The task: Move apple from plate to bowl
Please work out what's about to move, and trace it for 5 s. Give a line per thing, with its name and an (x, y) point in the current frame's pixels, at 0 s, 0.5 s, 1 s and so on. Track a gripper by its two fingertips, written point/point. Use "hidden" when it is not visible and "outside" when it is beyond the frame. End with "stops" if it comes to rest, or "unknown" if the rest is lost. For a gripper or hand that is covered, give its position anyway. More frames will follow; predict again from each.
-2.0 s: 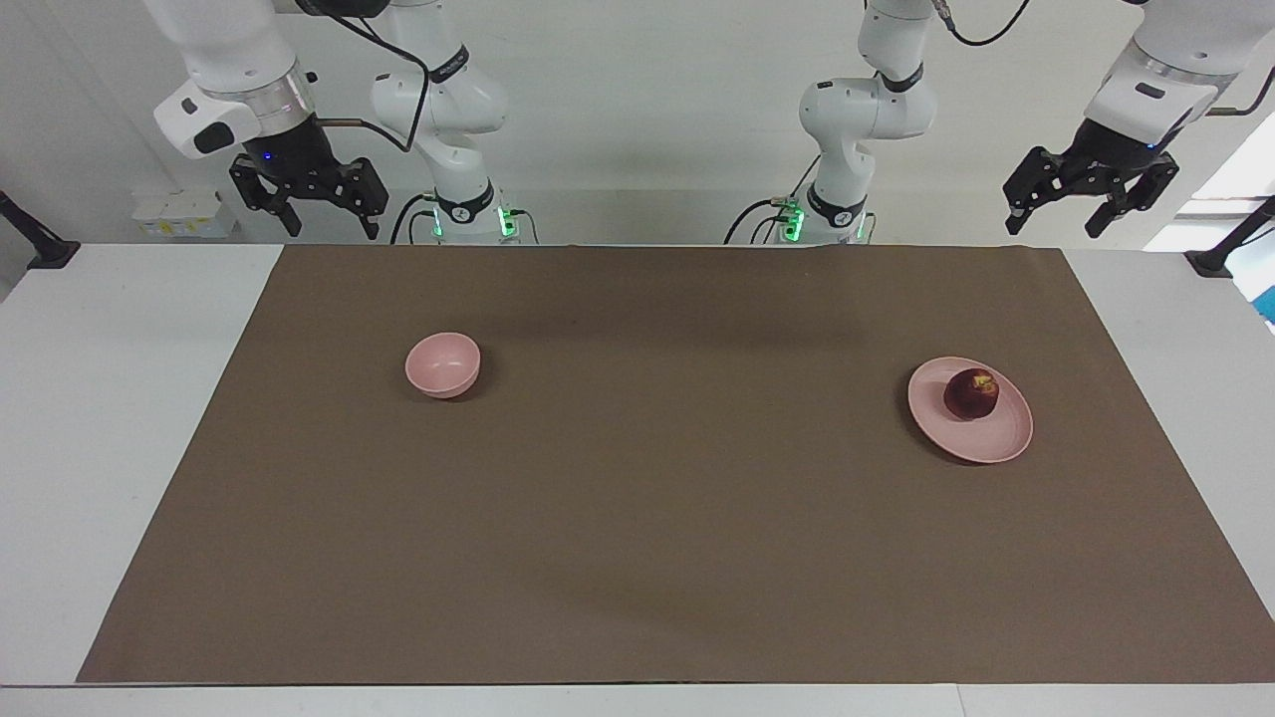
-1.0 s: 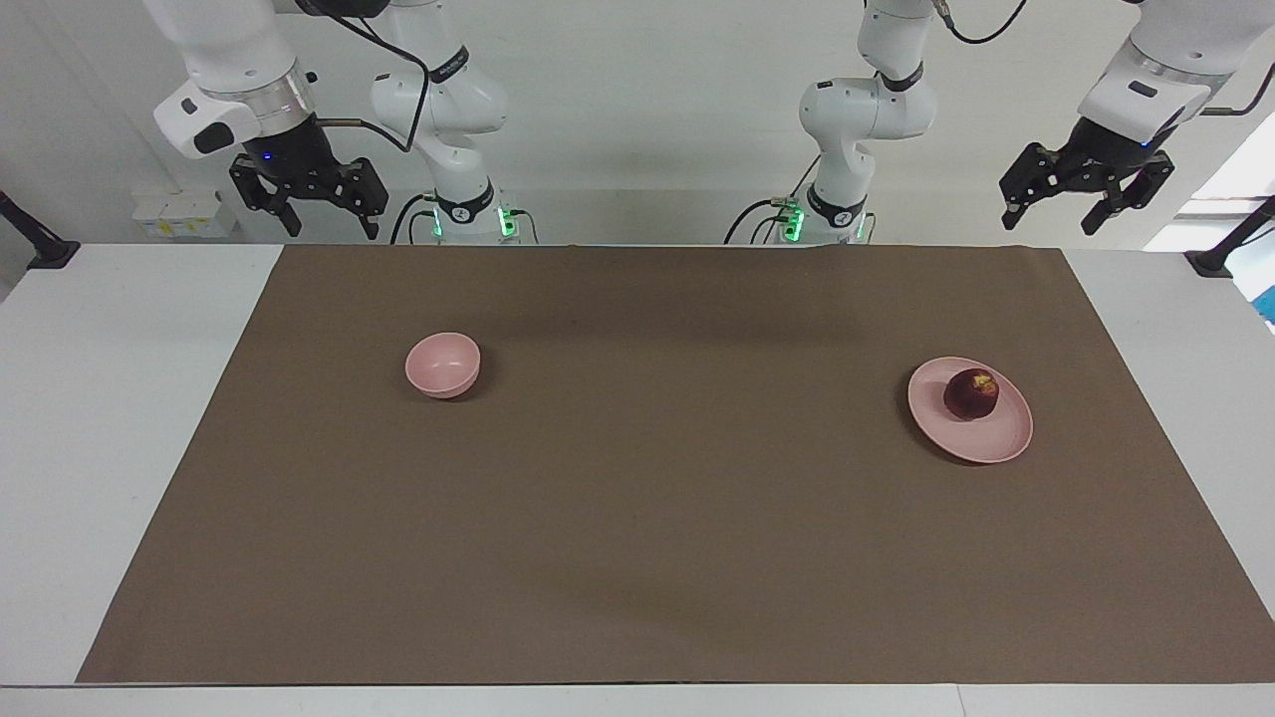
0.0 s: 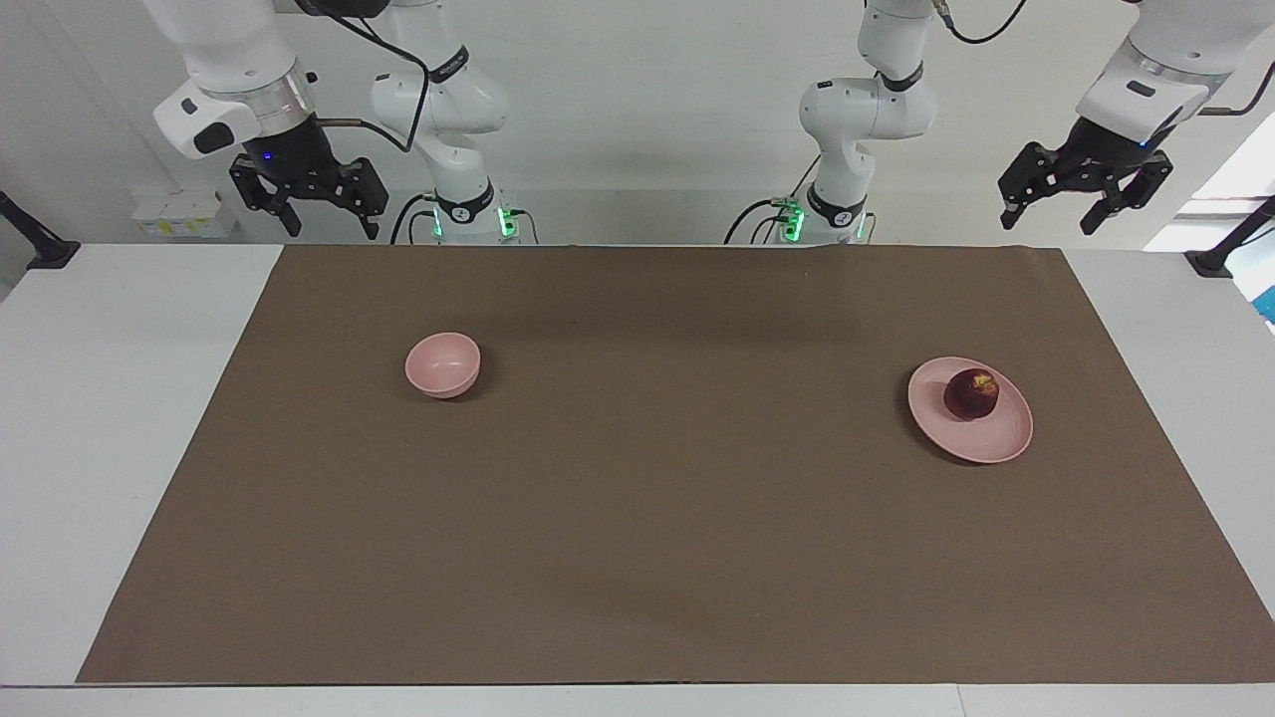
dark red apple: (970, 392) (970, 392) (970, 392) (970, 392) (970, 392) (970, 392) (970, 393) (957, 393) (923, 391) (867, 384) (809, 371)
robot's left gripper: (1010, 224)/(1085, 228) (1012, 236)/(1087, 241) (1015, 279)/(1086, 287) (980, 337)/(1044, 345) (961, 379)/(1020, 384) (950, 394)/(1006, 398) (956, 398)/(990, 401) (963, 402)/(999, 404) (932, 390)/(966, 394) (866, 385)/(895, 392) (774, 364)/(799, 375)
robot's right gripper: (298, 230)/(371, 233) (298, 230)/(371, 233) (299, 230)/(371, 233) (298, 230)/(370, 233) (307, 225)/(377, 230) (375, 244)/(437, 254) (457, 282)/(511, 301) (528, 301)/(576, 326) (585, 308)/(624, 336) (634, 319)/(666, 347) (699, 344)/(726, 371)

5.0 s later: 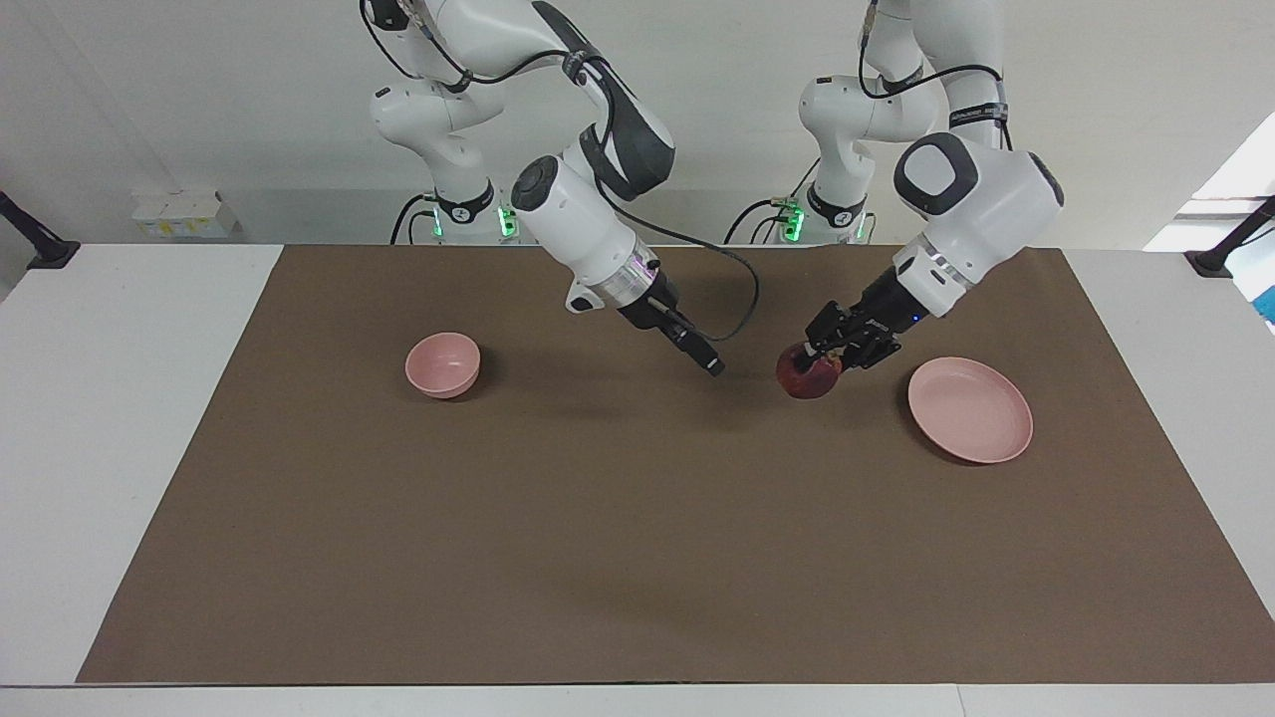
dark red apple: (807, 370) (764, 362) (753, 361) (753, 361) (739, 361) (687, 360) (621, 357) (554, 360) (486, 364) (432, 367) (441, 370)
robot's left gripper: (772, 364)/(797, 374) (742, 355)/(768, 365) (741, 357)/(766, 367) (741, 358)/(766, 367) (750, 353)/(792, 369) (852, 377)/(909, 387) (933, 318)/(1003, 324) (982, 262)/(1058, 267) (1003, 247)/(1078, 250) stops
robot's right gripper: (700, 344)/(728, 371) (722, 343)/(746, 372) (727, 355)/(747, 381) (729, 357)/(747, 380) (722, 357)/(740, 380) (653, 355)/(679, 376) (575, 364)/(614, 374) (482, 384)/(528, 386) (406, 396)/(453, 391) (411, 378)/(453, 373) (412, 380)/(461, 375)

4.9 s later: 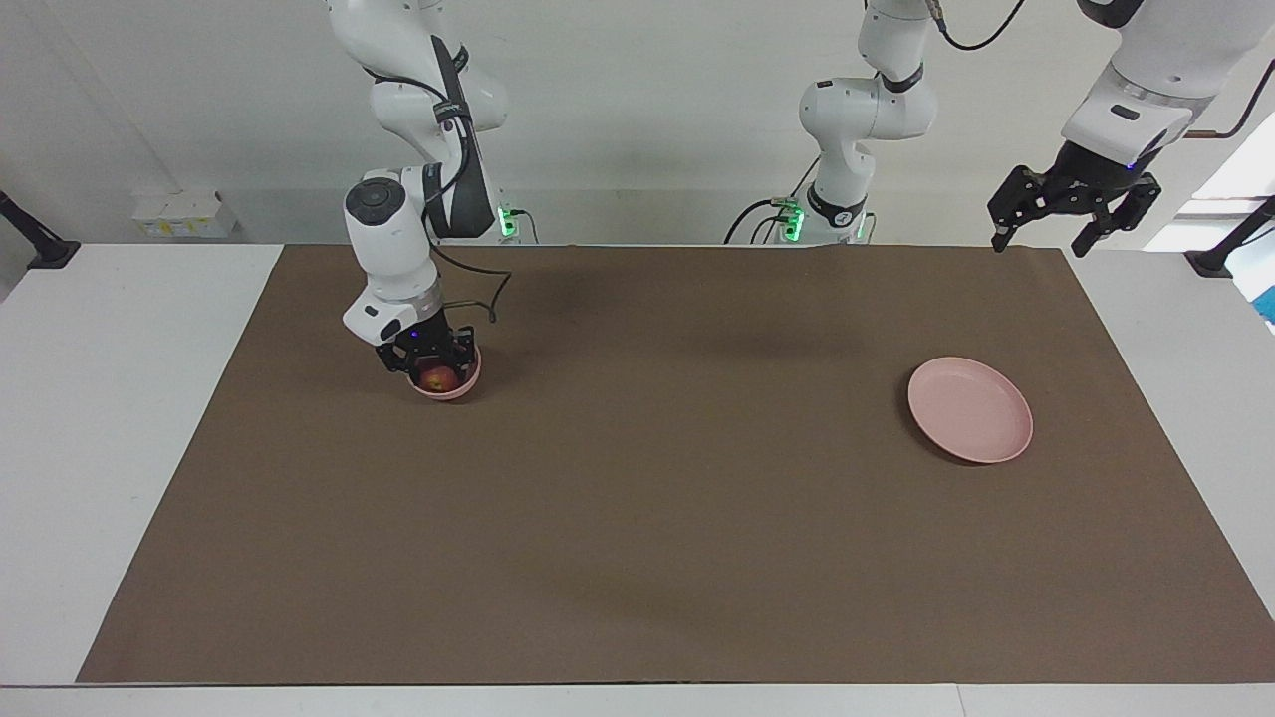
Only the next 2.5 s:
robot's right gripper: (418, 380)/(459, 376) (385, 368)/(446, 364) (335, 320)/(403, 319) (303, 238)/(374, 243) (303, 226)/(375, 230) (303, 226)/(375, 231)

